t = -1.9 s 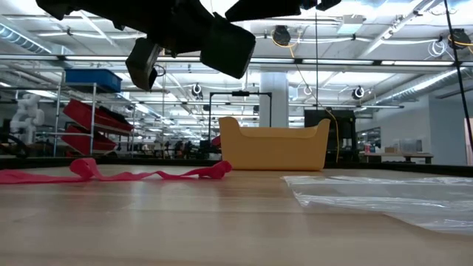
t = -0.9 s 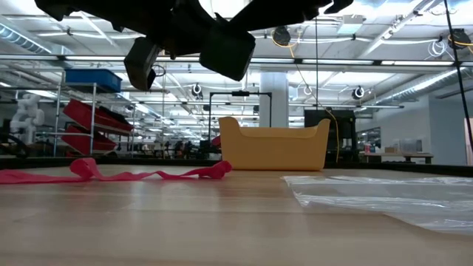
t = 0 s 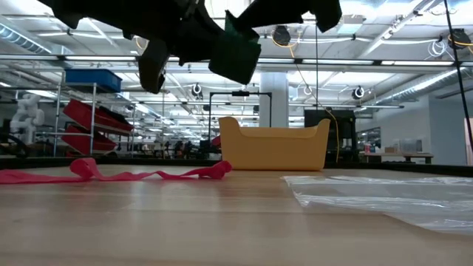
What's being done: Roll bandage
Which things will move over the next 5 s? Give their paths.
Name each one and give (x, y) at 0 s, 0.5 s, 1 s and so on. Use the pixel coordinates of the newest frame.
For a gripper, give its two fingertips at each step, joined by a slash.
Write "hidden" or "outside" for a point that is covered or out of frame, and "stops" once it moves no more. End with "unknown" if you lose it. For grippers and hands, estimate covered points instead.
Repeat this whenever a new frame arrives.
green bandage roll: (235, 55) (233, 56) (234, 45) (238, 36) (233, 38) (227, 30) (223, 19) hidden hidden hidden hidden
robot's left gripper: (242, 54)/(242, 56) (242, 48)/(241, 50) (245, 36)/(245, 37) (249, 33)/(249, 34) (244, 32)/(244, 33) (239, 15)/(238, 16) outside outside outside outside outside
robot's right gripper: (238, 22)/(238, 22) (238, 39)/(238, 39) (249, 23)/(252, 19) outside (226, 27)/(226, 27) (232, 21)/(232, 21) outside outside outside outside outside

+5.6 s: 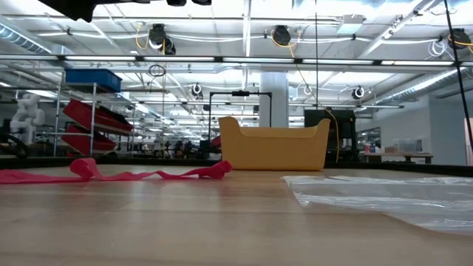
green bandage roll: hidden hidden hidden (253, 1) hidden hidden hidden hidden hidden hidden (220, 123)
robot's left gripper: outside outside outside outside outside outside outside outside (247, 30)/(247, 31) (239, 76)/(239, 76) (217, 118)/(217, 119)
robot's right gripper: outside outside outside outside outside outside outside outside outside (351, 89)/(350, 91) (341, 98)/(340, 101)

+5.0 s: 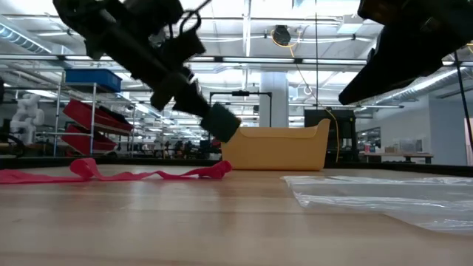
green bandage roll: (220, 123) (204, 143) (213, 155) (222, 159) stops
clear zip bag: (388, 194) (388, 194) (388, 194) (387, 194) (386, 196) (376, 195) (363, 194) (353, 194) (353, 194) (362, 188) (326, 152)
robot's left gripper: (217, 118)/(217, 119) (193, 147)/(193, 147) (208, 134)/(208, 136) (218, 121)/(220, 123) (221, 87)/(222, 84) (231, 83)/(229, 79) (234, 90)/(233, 87) (246, 70)/(243, 63) (250, 59)/(249, 51) (251, 56)/(251, 48) (252, 54)/(252, 46)
robot's right gripper: (341, 98)/(340, 101) (329, 93)/(329, 97) (326, 88)/(325, 93) (322, 115)/(323, 115) (313, 172)/(316, 169) (304, 192)/(304, 190) (275, 111)/(275, 111) (316, 75)/(315, 75) (396, 161)/(383, 160) (394, 186)/(389, 184) (361, 127)/(361, 126)

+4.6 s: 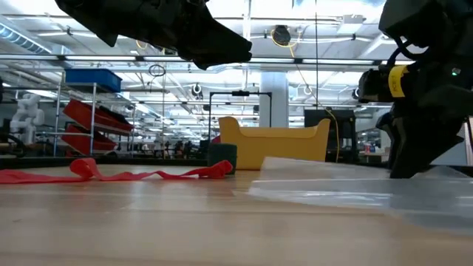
clear zip bag: (364, 186) (312, 138) (272, 104) (273, 114) (273, 107) (273, 95) (272, 91) (281, 91) (299, 95) (302, 96) (316, 90)
robot's left gripper: (251, 56)/(251, 48) (252, 54)/(252, 46) (258, 38)/(259, 27) (262, 32)/(263, 23) (254, 58)/(256, 52) (254, 58)/(254, 57) (257, 48)/(257, 47) (251, 61)/(251, 61) (246, 60)/(246, 60) stops
robot's right gripper: (395, 183)/(391, 182) (345, 99)/(345, 99) (315, 58)/(315, 58) (311, 55)/(311, 55) (305, 54)/(305, 54) (294, 28)/(294, 28) (294, 28)/(294, 28) (286, 33)/(287, 26) (332, 1)/(328, 8) (317, 30)/(314, 34) (311, 15)/(311, 15)

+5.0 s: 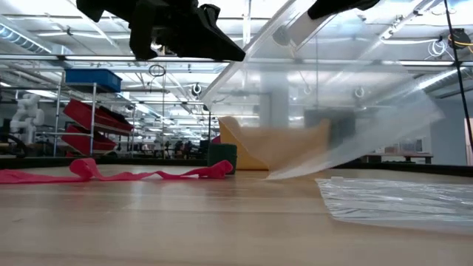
clear zip bag: (316, 90) (301, 103) (299, 103) (296, 105) (293, 107) (290, 109) (315, 95) (339, 80) (335, 83) (330, 87) (323, 88)
robot's left gripper: (245, 57)/(245, 57) (257, 25)/(254, 25) outside (284, 5)/outside (281, 16)/(279, 13) (279, 19)/(279, 19) (273, 35)/(273, 35) (268, 60)/(268, 60) (266, 22)/(265, 23) (270, 3)/(267, 2) (277, 4)/(275, 3)
robot's right gripper: (311, 15)/(311, 15) (301, 31)/(301, 31) (285, 33)/(285, 33) (268, 40)/(268, 40) (269, 38)/(269, 38) (268, 36)/(268, 36) (270, 34)/(270, 34) (274, 16)/(274, 16) (275, 20)/(275, 20) (273, 22)/(273, 22) (269, 26)/(269, 26)

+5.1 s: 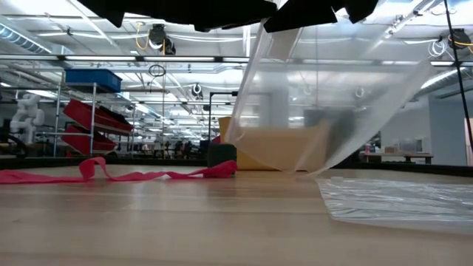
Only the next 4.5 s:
clear zip bag: (321, 89) (318, 91) (311, 98) (303, 106) (297, 111) (289, 113) (280, 118) stops
robot's left gripper: (278, 13)/(276, 13) (277, 17)/(277, 17) (269, 48)/(269, 48) (271, 41)/(271, 42) (271, 40)/(271, 40) (270, 47)/(269, 47) (266, 61)/(265, 61) (266, 60)/(266, 60) (268, 53)/(267, 53) (267, 54)/(267, 54)
robot's right gripper: (268, 25)/(268, 25) (269, 26)/(269, 26) outside (287, 16)/(288, 17) (268, 52)/(270, 53) (275, 38)/(275, 38) outside (264, 33)/(268, 33) (265, 42)/(267, 43) (264, 52)/(264, 52)

